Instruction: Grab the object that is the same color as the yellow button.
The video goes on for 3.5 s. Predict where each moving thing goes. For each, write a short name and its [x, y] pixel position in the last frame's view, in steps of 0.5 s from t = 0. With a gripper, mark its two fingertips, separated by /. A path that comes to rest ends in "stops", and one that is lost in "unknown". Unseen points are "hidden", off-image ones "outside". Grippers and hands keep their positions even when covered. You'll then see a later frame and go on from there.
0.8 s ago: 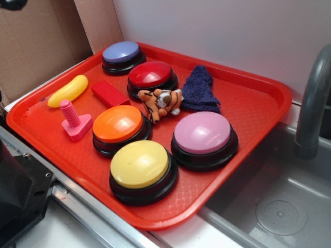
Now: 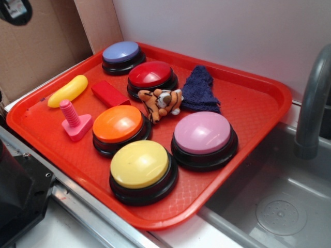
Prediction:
robot's right gripper: [10, 12]/[29, 21] [28, 25]/[49, 34] [40, 43]/[64, 54] [54, 63]/[76, 74] [59, 77]/[81, 89] [64, 93]/[86, 103] [66, 98]/[83, 105] [62, 88]/[77, 92]

